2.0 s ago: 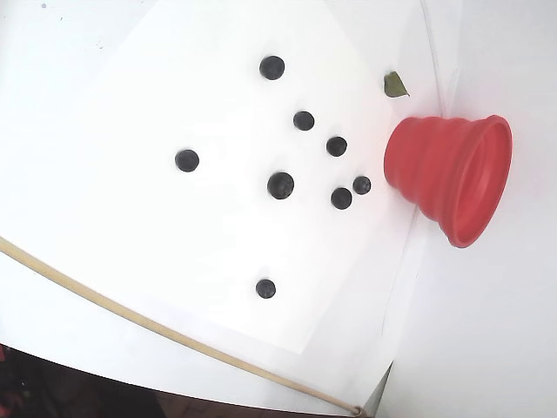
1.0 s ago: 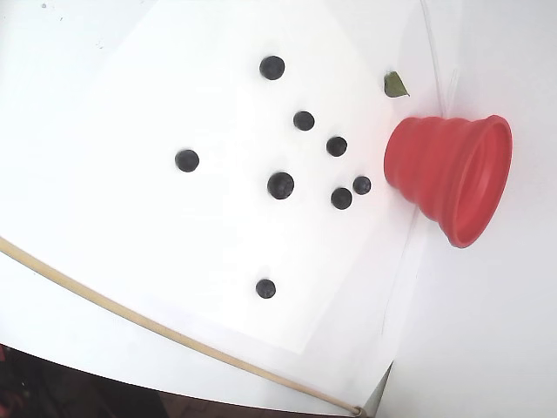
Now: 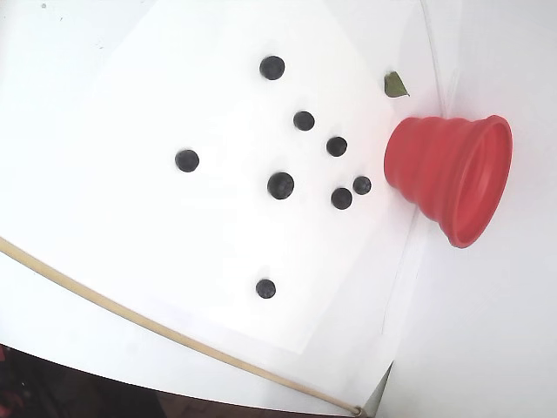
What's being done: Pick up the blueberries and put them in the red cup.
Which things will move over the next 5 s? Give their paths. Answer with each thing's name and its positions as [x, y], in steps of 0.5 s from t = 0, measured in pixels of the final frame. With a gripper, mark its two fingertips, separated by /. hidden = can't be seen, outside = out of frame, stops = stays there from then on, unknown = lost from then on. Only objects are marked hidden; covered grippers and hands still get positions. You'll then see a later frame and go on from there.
black gripper with pink fingertips: outside outside outside outside outside outside outside outside [416, 352]/[427, 374] [359, 320]/[389, 330] [296, 294]/[342, 293]

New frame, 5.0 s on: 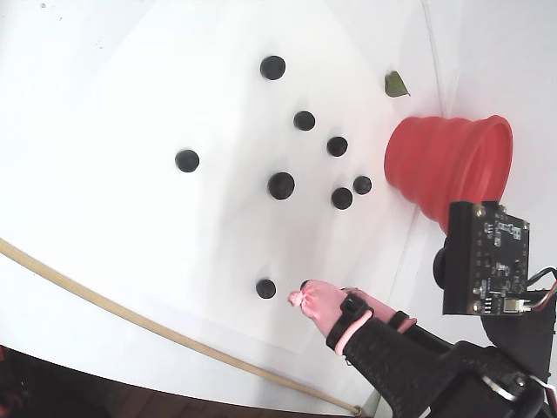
black gripper with pink fingertips: [296, 294]/[342, 293] [254, 266]/[310, 260] [214, 237]/[272, 233] [183, 231]/[239, 230] [167, 209]/[225, 217] [160, 186]/[220, 198] [153, 168]/[213, 181] [145, 151]/[205, 163] [152, 153]/[202, 163] [158, 154]/[199, 164] [169, 154]/[204, 163]

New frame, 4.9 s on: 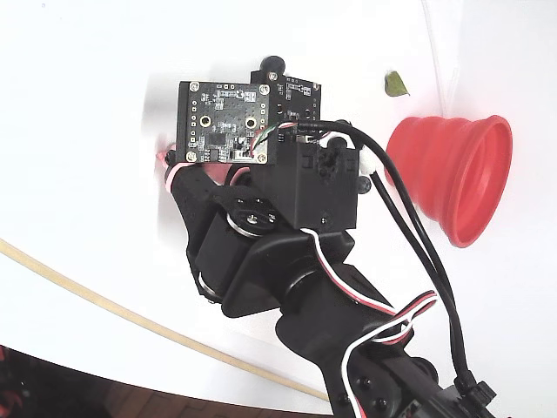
black gripper with pink fingertips: [163, 156]/[197, 165] [196, 148]/[233, 155] [235, 153]/[272, 158] [280, 168]/[316, 172] [318, 182]/[352, 185] [344, 193]/[376, 197] [383, 196]/[410, 206] [435, 194]/[453, 213] [477, 192]/[487, 217] [482, 184]/[491, 210] [487, 177]/[495, 204]

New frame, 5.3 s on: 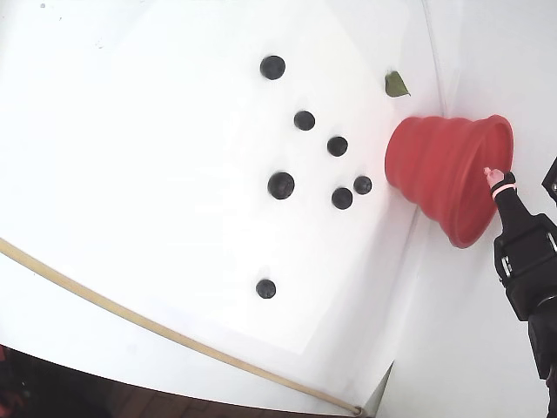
black gripper with pink fingertips: [490, 172]/[498, 199] [490, 180]/[499, 212] [489, 187]/[499, 225] [455, 200]/[468, 237] [411, 215]/[428, 250] [377, 217]/[397, 251] [345, 212]/[368, 244] [307, 208]/[332, 238] [278, 204]/[315, 223] [273, 190]/[309, 213] [268, 177]/[302, 203]

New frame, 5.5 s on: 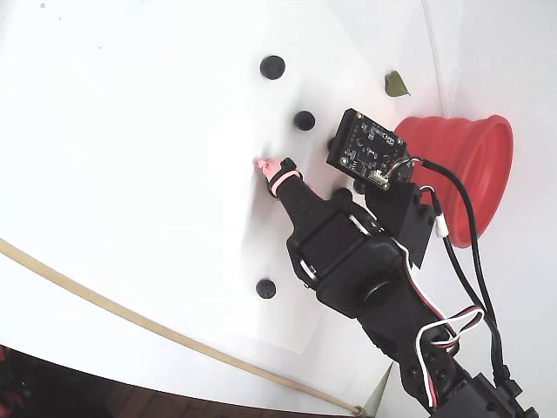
large dark blueberry: [280, 185] [282, 185] [283, 186] hidden hidden hidden hidden hidden hidden [497, 206] hidden
black gripper with pink fingertips: [263, 164]/[296, 193] [258, 172]/[295, 191] [259, 175]/[295, 191] [297, 173]/[328, 192] [344, 171]/[369, 195] [391, 168]/[410, 197] [431, 176]/[447, 207] [456, 188]/[469, 220] [481, 190]/[489, 225] [498, 188]/[504, 226] [494, 191]/[501, 231]

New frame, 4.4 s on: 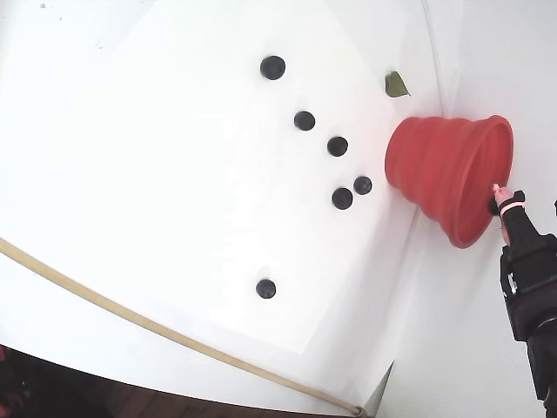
black gripper with pink fingertips: [499, 189]/[504, 226] [497, 186]/[504, 226] [480, 212]/[487, 252] [447, 238]/[455, 277] [439, 241]/[448, 280] [392, 239]/[408, 272] [367, 224]/[384, 255] [347, 209]/[364, 238] [339, 198]/[355, 226] [337, 187]/[351, 217] [334, 177]/[348, 207]

